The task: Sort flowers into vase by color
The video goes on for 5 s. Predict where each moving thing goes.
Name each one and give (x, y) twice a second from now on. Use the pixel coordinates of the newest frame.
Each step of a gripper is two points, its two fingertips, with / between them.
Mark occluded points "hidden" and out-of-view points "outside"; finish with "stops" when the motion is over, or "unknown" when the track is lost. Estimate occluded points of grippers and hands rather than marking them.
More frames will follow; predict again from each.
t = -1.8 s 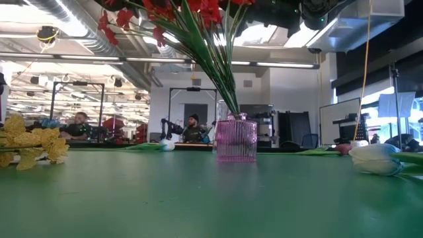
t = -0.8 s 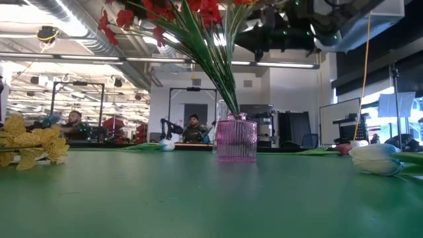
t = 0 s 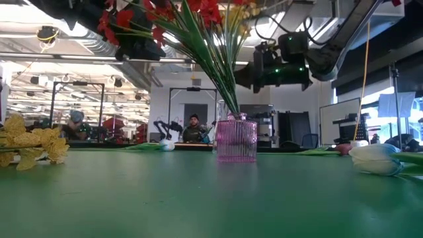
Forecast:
yellow flower sprig: (231, 59) (230, 68) (231, 83) stops
white and blue tulip: (147, 147) (147, 147) (147, 147) (147, 147) (147, 147) (147, 147) (155, 83) (169, 24) hidden hidden hidden
robot's left gripper: (160, 58)/(165, 55) (158, 62)/(163, 58) (145, 85)/(151, 83) (133, 128)/(139, 127) (129, 144)/(135, 144) (128, 154)/(132, 155) (146, 114)/(146, 114) outside outside outside outside
robot's right gripper: (226, 77)/(226, 77) (226, 84)/(227, 86) (232, 75)/(235, 81) (255, 39)/(255, 49) (260, 31)/(259, 41) (261, 32)/(259, 43) (272, 7)/(268, 20) outside/(257, 3) outside outside outside

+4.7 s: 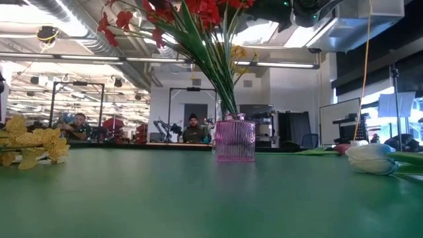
white and blue tulip: hidden hidden hidden hidden hidden (253, 27) (245, 38) (235, 48) (229, 53) stops
robot's left gripper: outside outside outside outside (167, 12)/(172, 8) (167, 19)/(172, 15) (172, 51)/(176, 46) (171, 58)/(176, 53) stops
robot's right gripper: outside outside outside outside outside outside (243, 40)/(243, 40) (230, 30)/(230, 30) (230, 45)/(230, 45) (230, 51)/(230, 52) (236, 38)/(233, 47)

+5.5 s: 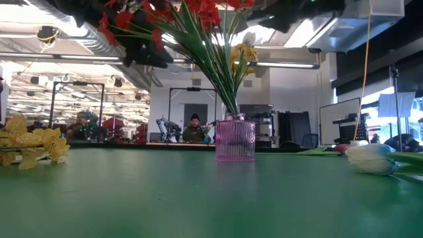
dark red tulip: (317, 151) (317, 151) (317, 151) (318, 151) (320, 139) (324, 110) (314, 62) (287, 22) (256, 9) (242, 10) (233, 12)
robot's left gripper: (167, 66)/(172, 61) (164, 70)/(169, 66) (164, 71)/(168, 68) (165, 71)/(169, 67) (162, 74)/(167, 70) (163, 73)/(167, 70) (163, 33)/(168, 29) outside outside outside (200, 1)/outside
robot's right gripper: (260, 13)/(258, 25) (280, 59)/(283, 69) (300, 120)/(307, 121) (305, 152)/(307, 147) (309, 154)/(309, 154) (317, 122)/(317, 122) (304, 65)/(304, 65) (276, 21)/(276, 21) (245, 2)/(245, 2) (223, 5)/(223, 5) (220, 1)/(220, 1)

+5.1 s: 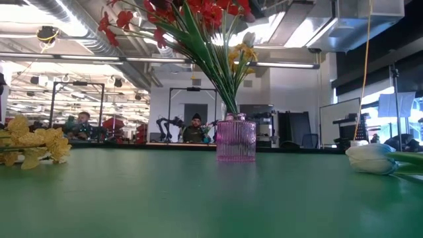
dark red tulip: (231, 12) (228, 13) (225, 15) (224, 13) (223, 8) (221, 4) hidden hidden hidden hidden hidden
robot's left gripper: (203, 4)/outside (206, 7)/outside (205, 9)/outside (204, 14)/(207, 3) (205, 9)/(205, 9) (203, 16)/(203, 16) outside outside outside outside outside
robot's right gripper: (220, 1)/(220, 1) (220, 5)/(220, 5) (215, 12)/(215, 12) (215, 11)/(215, 11) (215, 10)/(215, 10) outside outside outside outside outside outside

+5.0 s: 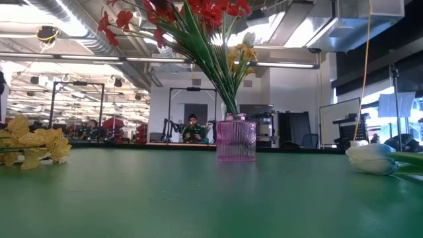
dark red tulip: hidden hidden hidden (261, 24) (256, 27) (255, 35) (255, 47) (250, 59) (219, 59) (215, 58) (215, 58)
pink ribbed glass vase: (236, 139) (236, 139) (236, 139) (236, 139) (236, 139) (236, 139) (250, 140) (254, 140) stops
red flower bunch: (198, 48) (198, 48) (198, 48) (198, 48) (198, 48) (199, 49) (214, 50) (218, 50) stops
robot's left gripper: outside outside (156, 3)/outside (142, 10)/(144, 3) (144, 18)/(146, 10) stops
robot's right gripper: outside outside outside (262, 3)/(262, 3) (257, 8)/(257, 8) (252, 32)/(252, 32) (253, 48)/(253, 48) (246, 59)/(245, 60) (261, 51)/(257, 60) (281, 38)/(275, 51) (316, 38)/(308, 53)

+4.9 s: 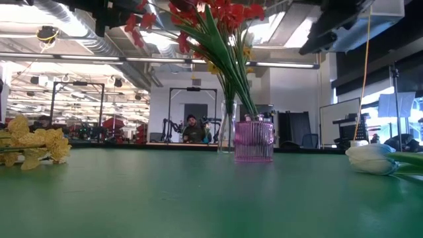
white and blue tulip: (390, 161) (390, 161) (390, 161) (390, 161) (381, 151) (354, 119) (324, 76) (293, 34) (274, 17) (266, 17) (250, 35)
robot's left gripper: (143, 20)/(145, 13) (143, 21)/(145, 13) (147, 23)/(149, 15) (148, 15)/(148, 5) outside outside outside outside outside (145, 10)/(148, 2) (150, 25)/(153, 17)
robot's right gripper: (307, 37)/(300, 52) (365, 50)/(348, 67) outside outside outside outside outside outside outside outside (251, 33)/(251, 34)

